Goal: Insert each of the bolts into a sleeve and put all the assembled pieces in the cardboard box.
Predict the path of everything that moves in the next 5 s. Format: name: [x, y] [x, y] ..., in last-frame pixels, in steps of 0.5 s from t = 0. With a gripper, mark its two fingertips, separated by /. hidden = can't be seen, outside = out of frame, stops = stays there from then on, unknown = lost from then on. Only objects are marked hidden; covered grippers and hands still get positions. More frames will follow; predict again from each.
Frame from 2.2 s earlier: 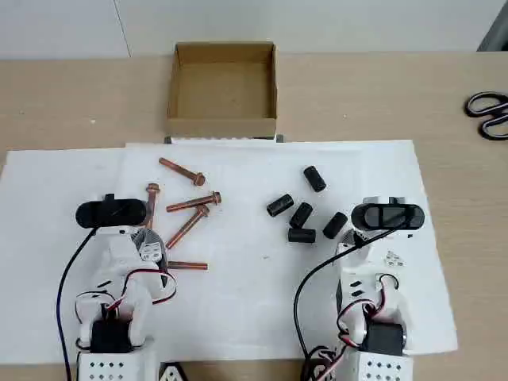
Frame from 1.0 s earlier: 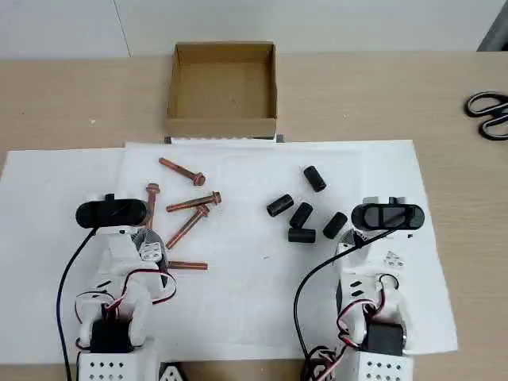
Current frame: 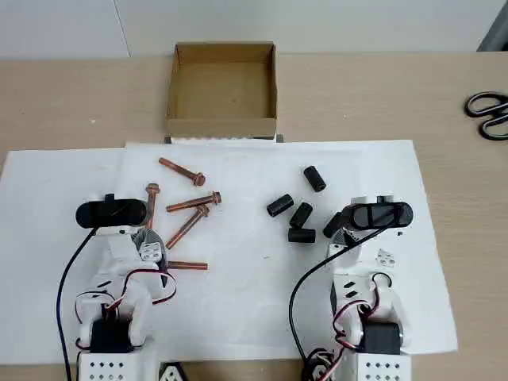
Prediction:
left gripper: [140, 228]/[146, 228] [133, 211]/[141, 210] [132, 189]/[140, 189] [144, 174]/[151, 174] [149, 179]/[156, 179] [148, 192]/[156, 191] stops
right gripper: [343, 228]/[349, 227] [352, 222]/[359, 221] [363, 190]/[370, 190] [360, 186]/[367, 187] [350, 197]/[359, 199] [338, 213]/[353, 221] [323, 218]/[340, 231] [316, 219]/[335, 233] [322, 221]/[342, 231] [323, 223]/[342, 229] [325, 219]/[342, 226]

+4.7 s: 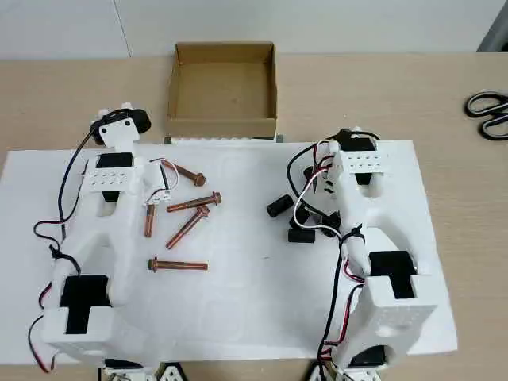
black sleeve: [333, 224] [335, 221] [331, 207] [350, 207] [367, 252] [380, 252] [380, 249] [380, 249] [380, 249] [380, 249] hidden
copper bolt: [150, 210] [150, 210] [150, 210] [152, 210] [150, 210] [150, 210] [150, 210] [150, 210] [149, 210] [146, 197] [144, 175]
left gripper: [148, 195]/[156, 194] [148, 195]/[156, 194] [148, 195]/[156, 194] [155, 204]/[163, 203] [142, 188]/[160, 187] [138, 193]/[161, 192] [144, 198]/[166, 196] [136, 203]/[158, 202] [139, 204]/[155, 203] [139, 188]/[153, 188] [137, 161]/[151, 161]
right gripper: [323, 221]/[341, 228] [327, 217]/[343, 225] [323, 204]/[340, 210] [341, 203]/[359, 210] [359, 248]/[377, 255] [371, 246]/[390, 254] [371, 244]/[390, 252] [371, 244]/[390, 252] [371, 244]/[390, 252] [375, 237]/[394, 245] [374, 223]/[391, 230]

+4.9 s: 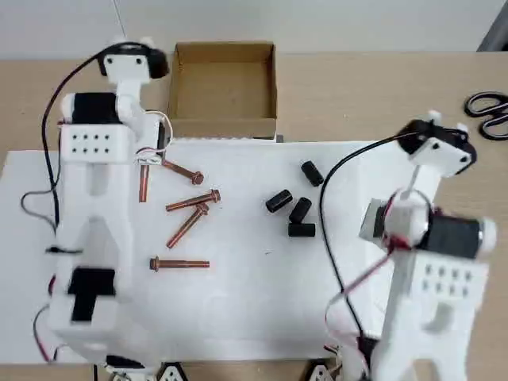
black sleeve: hidden [363, 233] hidden hidden hidden [247, 254] [244, 256] hidden hidden hidden hidden
copper bolt: [144, 175] [140, 176] [133, 187] [164, 201] [194, 215] [214, 226] [220, 232] [230, 237] [236, 248] [239, 255] hidden
left gripper: [138, 160]/[152, 160] [132, 164]/[147, 164] [121, 172]/[140, 167] [148, 187]/[167, 182] [174, 202]/[194, 196] [193, 212]/[212, 206] [200, 216]/[219, 210] [214, 224]/[231, 220] [222, 240]/[239, 236] [223, 246]/[243, 245] [218, 236]/[245, 240]
right gripper: [379, 220]/[396, 228] [354, 237]/[372, 237] [286, 240]/[304, 232] [269, 247]/[287, 238] [252, 254]/[270, 243] [238, 261]/[256, 250] [235, 263]/[252, 252] stops

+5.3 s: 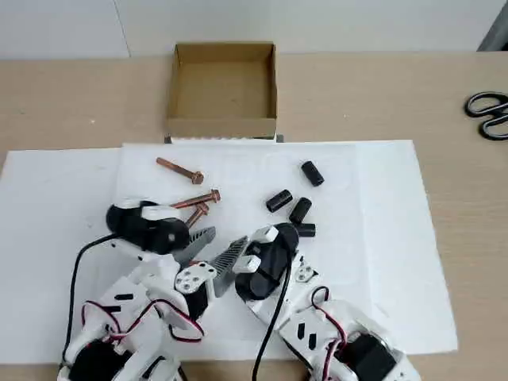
black sleeve: hidden hidden hidden hidden hidden [270, 76] [264, 71] hidden [247, 112] [250, 112] [253, 112]
copper bolt: hidden [244, 260] hidden hidden hidden [270, 70] [261, 76] [251, 94] [242, 101] [245, 100] [248, 100]
left gripper: [214, 229]/[247, 237] [191, 217]/[215, 223] [176, 219]/[193, 223] [161, 222]/[172, 223] [153, 223]/[160, 223] stops
right gripper: [236, 265]/[253, 254] [244, 257]/[261, 247] [262, 238]/[280, 229] [281, 218]/[298, 211] [282, 165]/[298, 160] [263, 80]/[278, 76] [254, 85]/[270, 81] [251, 91]/[271, 86] [256, 95]/[280, 92] [260, 117]/[283, 117] [272, 144]/[295, 142]

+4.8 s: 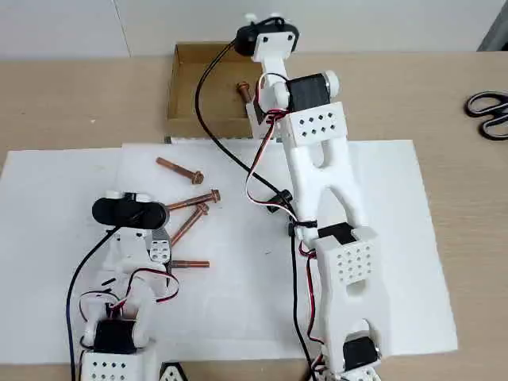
black sleeve: hidden [312, 173] [312, 173] [312, 173] [315, 172] [311, 176] [338, 166] [388, 205] hidden [404, 264] [416, 272]
left gripper: [152, 223]/[160, 223] [152, 223]/[160, 223] [152, 223]/[160, 223] [152, 223]/[160, 223] [152, 223]/[160, 223] [152, 223]/[160, 223] [152, 223]/[160, 223] [153, 223]/[160, 223] [153, 219]/[161, 220] [148, 211]/[158, 214] [158, 221]/[174, 229]
right gripper: [257, 131]/[280, 129] [285, 158]/[307, 155] [296, 175]/[317, 169] [301, 179]/[321, 170] [308, 178]/[323, 171] [305, 181]/[319, 174] [330, 169]/[346, 168] [380, 214]/[398, 220] [387, 252]/[403, 262] [399, 256]/[414, 268] [410, 264]/[425, 279]

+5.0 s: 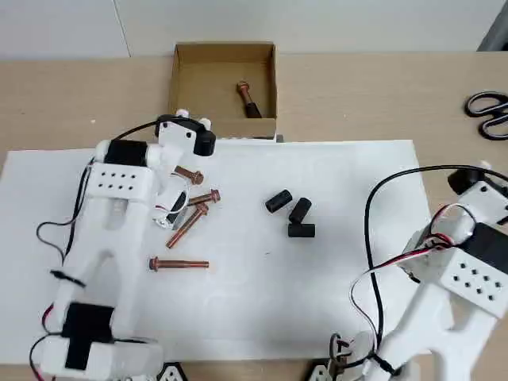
black sleeve: [416, 272] [416, 272] [416, 272] [416, 272] [416, 272] [404, 212] hidden hidden hidden hidden hidden
copper bolt: [188, 225] [188, 225] [188, 225] [189, 224] [185, 209] [172, 194] [168, 202] [169, 201] [184, 214] [199, 220] [203, 217]
left gripper: [158, 221]/[174, 229] [178, 222]/[195, 232] [183, 216]/[199, 226] [187, 213]/[201, 222] [183, 198]/[196, 206] [171, 178]/[184, 185] [160, 182]/[174, 185] [154, 183]/[170, 180] [165, 198]/[184, 191] [179, 206]/[198, 199] [182, 204]/[202, 197]
right gripper: [410, 264]/[425, 279] [410, 264]/[425, 279] [410, 264]/[425, 279] [410, 264]/[425, 279] [413, 251]/[428, 263] [400, 218]/[418, 224] [346, 230]/[364, 226] [290, 239]/[308, 229] [251, 252]/[268, 241] [235, 265]/[253, 254] [233, 269]/[250, 258]

